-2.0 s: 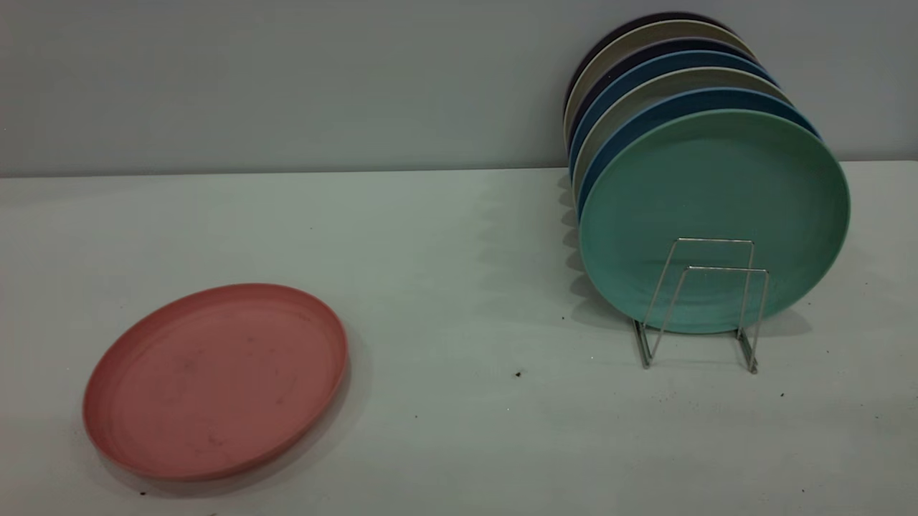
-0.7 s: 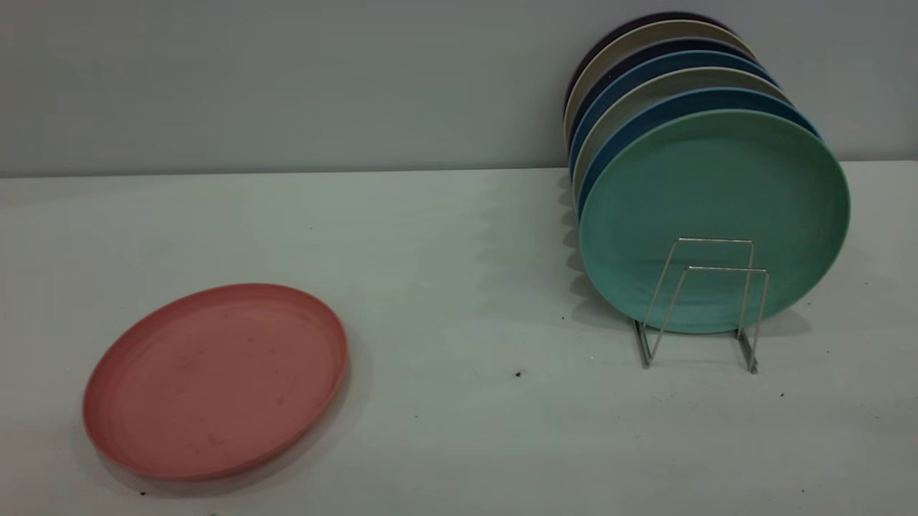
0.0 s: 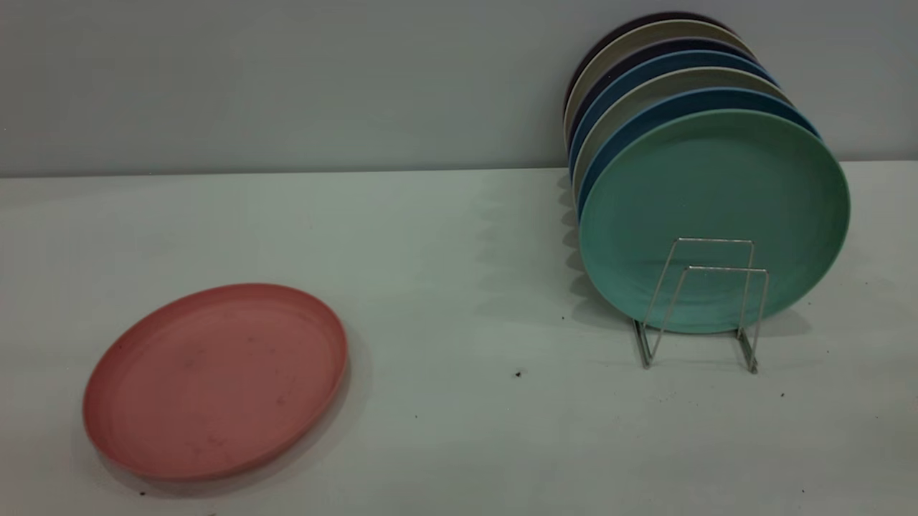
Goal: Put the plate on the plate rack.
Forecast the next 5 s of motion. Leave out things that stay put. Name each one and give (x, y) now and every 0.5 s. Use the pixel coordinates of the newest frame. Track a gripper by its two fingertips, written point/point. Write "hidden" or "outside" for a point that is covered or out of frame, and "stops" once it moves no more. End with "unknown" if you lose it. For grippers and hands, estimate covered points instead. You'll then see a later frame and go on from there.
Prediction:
pink plate: (217, 381) (217, 381) (217, 381) (217, 381) (217, 377) (218, 367) (219, 358) (235, 313) (271, 223) (301, 153) (330, 157)
robot's left gripper: outside outside outside (27, 405)/(79, 376) (53, 429)/(103, 399) (77, 444)/(122, 418) (93, 428)/(99, 425) (94, 285)/(95, 285) (166, 167)/(167, 167) (184, 141)/(185, 140) (205, 144)/(205, 144)
robot's right gripper: outside outside outside outside outside outside outside outside (877, 171)/(916, 191) (810, 142)/(847, 164) (748, 141)/(781, 166)

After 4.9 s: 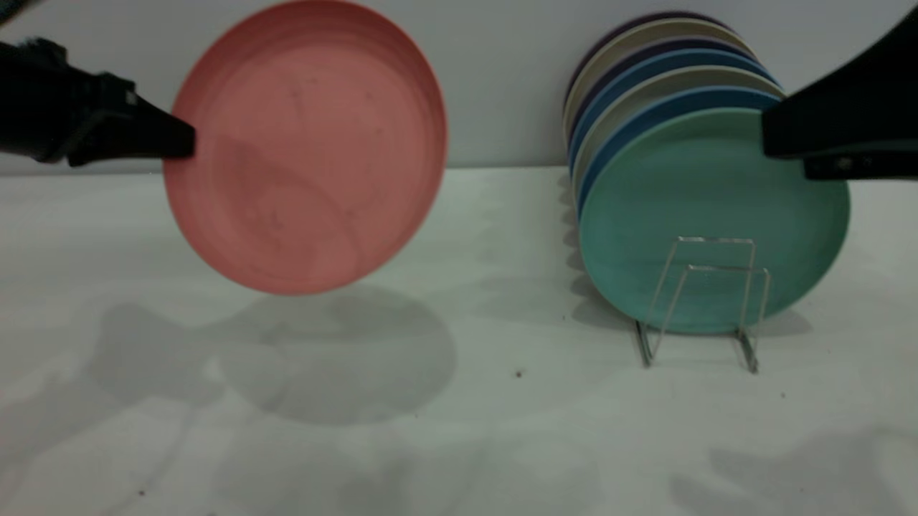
pink plate: (306, 146) (408, 191) (514, 218) (597, 230) (642, 237) (682, 265) (744, 241) (763, 127) (762, 97) (765, 113) (765, 124)
robot's left gripper: (188, 141)/(189, 141) (287, 168)/(288, 168) (381, 193)/(381, 193) (442, 204)/(443, 204) (471, 194)/(473, 194) (414, 171)/(427, 168) (225, 161)/(246, 153) (207, 167)/(228, 161) (206, 171)/(227, 165) (204, 177)/(225, 172) (204, 178)/(225, 173)
robot's right gripper: (769, 135)/(803, 159) (683, 189)/(715, 208) (684, 204)/(716, 219) (686, 205)/(715, 219) (696, 213)/(708, 218) (736, 245)/(747, 245) (793, 211)/(800, 198) (811, 62)/(811, 43) (780, 38)/(781, 23) (796, 48)/(795, 35) (790, 68)/(790, 55)

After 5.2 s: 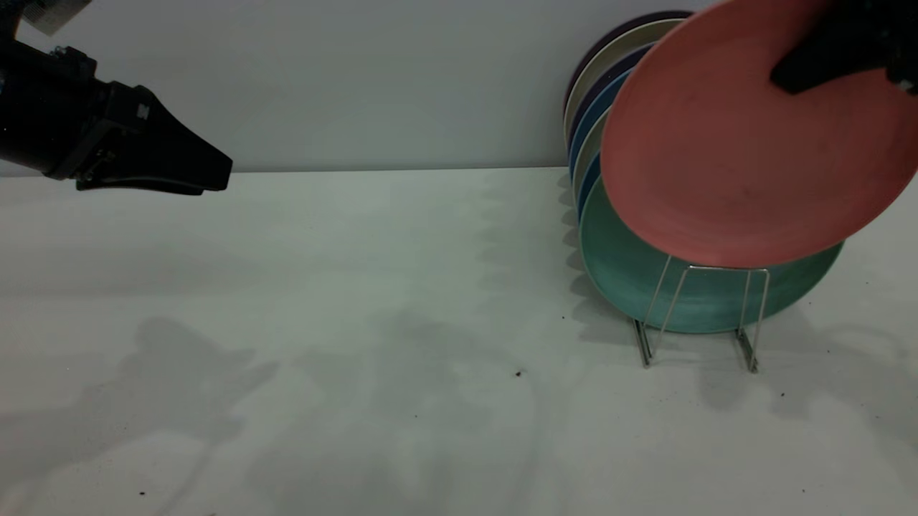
pink plate: (765, 128) (747, 158) (732, 228) (729, 248) stops
robot's left gripper: (203, 178)/(225, 173) (203, 178)/(224, 173) (203, 178)/(224, 173) (173, 183)/(198, 174) (27, 258)/(65, 253) outside outside outside outside outside outside
robot's right gripper: (784, 82)/(784, 69) (759, 116)/(758, 103) (750, 140)/(748, 113) (748, 78)/(769, 67) (845, 131)/(886, 139) outside outside outside outside outside outside

